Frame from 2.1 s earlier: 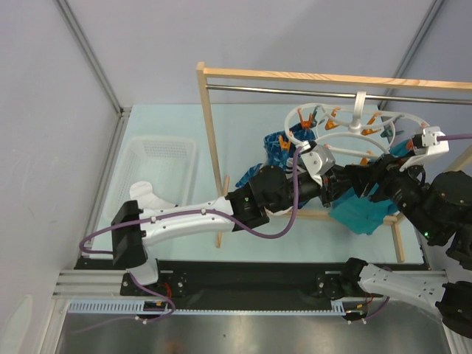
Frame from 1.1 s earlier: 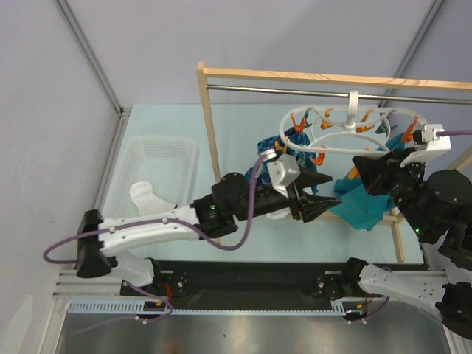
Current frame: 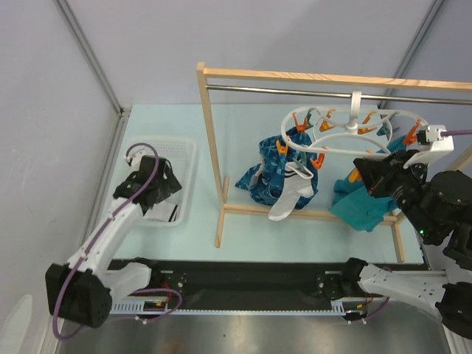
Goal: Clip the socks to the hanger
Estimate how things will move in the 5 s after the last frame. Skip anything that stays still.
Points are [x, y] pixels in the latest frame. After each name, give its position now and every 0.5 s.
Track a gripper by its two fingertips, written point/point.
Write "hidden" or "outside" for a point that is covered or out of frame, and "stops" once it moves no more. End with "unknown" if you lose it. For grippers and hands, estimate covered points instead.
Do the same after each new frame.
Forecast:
white sock with black stripes: [154, 204] [154, 204] [154, 203] [155, 201] [153, 185] [155, 178] [158, 193] stops
white round clip hanger: [355, 132] [355, 133] [355, 133] [354, 133] [352, 133] [351, 132] [348, 132] [346, 132] [344, 135] stops
yellow-orange clip: [356, 173] [356, 174] [356, 175] [355, 175] [354, 176] [353, 176] [351, 176] [349, 177] stops
robot's left gripper: [154, 198]/[174, 186] [156, 200]/[168, 188] [166, 216]/[173, 207] [168, 208]/[168, 208] [154, 181]/[154, 181] [160, 173]/[160, 173] [160, 189]/[167, 167] [148, 165]/[169, 157] [148, 181]/[161, 184] [157, 193]/[169, 197] [164, 197]/[164, 197]
robot's right gripper: [361, 160]/[362, 160] [360, 161]/[361, 161] [360, 162]/[361, 162] [359, 162]/[360, 162] [357, 162]/[358, 162] [357, 162]/[358, 162] [354, 162]/[355, 162] [351, 163]/[352, 163] stops

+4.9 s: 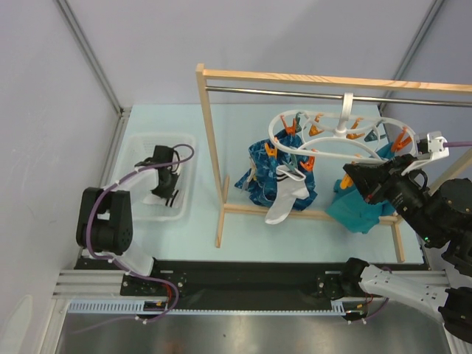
white sock with black stripes: [159, 195] [159, 178] [174, 161] [222, 177] [267, 190] [304, 202] [304, 206] [317, 200] [327, 198] stops
white round clip hanger: [342, 136] [339, 135] [337, 134] [336, 134] [335, 134] [334, 133] [332, 133] stops
yellow-orange clip: [347, 179] [344, 178] [342, 177] [341, 177] [340, 177] [338, 177] [338, 177] stops
robot's left gripper: [164, 197]/[166, 198] [157, 182]/[157, 182] [170, 164]/[170, 164] [207, 198]/[207, 198] [270, 222]/[270, 222] [308, 204]/[308, 204] [306, 200]/[306, 200] [315, 198]/[315, 198] [326, 195]/[326, 195] stops
robot's right gripper: [349, 165]/[350, 165] [346, 164]/[347, 164] [344, 164]/[345, 164] [343, 164]/[344, 164] [340, 164]/[341, 164] [340, 164]/[341, 164] [339, 164]/[340, 164] [337, 163]/[338, 163] stops

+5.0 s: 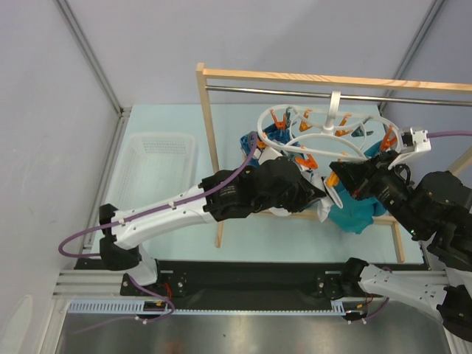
white sock with black stripes: [326, 198] [326, 198] [327, 197] [327, 195] [327, 195] [328, 196] [328, 195] [332, 194] [333, 195] [333, 197] [342, 190]
white round clip hanger: [330, 133] [329, 132] [329, 132] [330, 132] [331, 132] [334, 134] [338, 136] [340, 136] [345, 134] [350, 131] [350, 131]
yellow-orange clip: [334, 176] [333, 176] [333, 176] [335, 176] [335, 178] [339, 180] [343, 181] [343, 182] [349, 178] [357, 170] [359, 165]
robot's left gripper: [323, 195]/[323, 195] [324, 195]/[324, 195] [323, 195]/[323, 195] [322, 197]/[322, 197] [321, 197]/[321, 197] [321, 197]/[321, 197] [320, 197]/[320, 197] [327, 195]/[327, 195] [328, 195]/[328, 195] [320, 204]/[336, 189] [305, 216]/[325, 207]
robot's right gripper: [335, 164]/[336, 164] [333, 163]/[334, 163] [334, 164]/[335, 164] [336, 164]/[337, 164] [336, 165]/[337, 165] [339, 167]/[340, 167] [344, 169]/[344, 169] [345, 170]/[346, 170] [342, 173]/[350, 171] [334, 185]/[359, 180] [341, 195]/[366, 190]

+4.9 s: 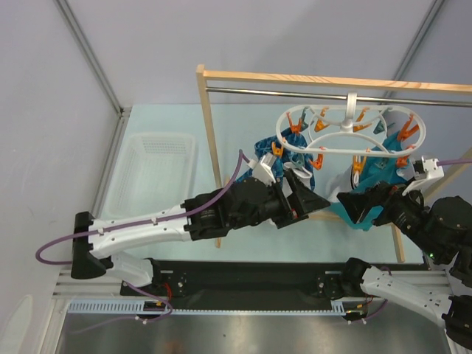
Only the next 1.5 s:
white sock with black stripes: [343, 187] [335, 197] [332, 183] [340, 192]
robot's left gripper: [308, 215]/[328, 204] [255, 208]/[266, 215] [221, 228]/[230, 238] [223, 225]/[223, 239]
robot's right gripper: [340, 193]/[366, 188] [328, 209]/[350, 202] [294, 215]/[309, 209] [284, 214]/[296, 212]

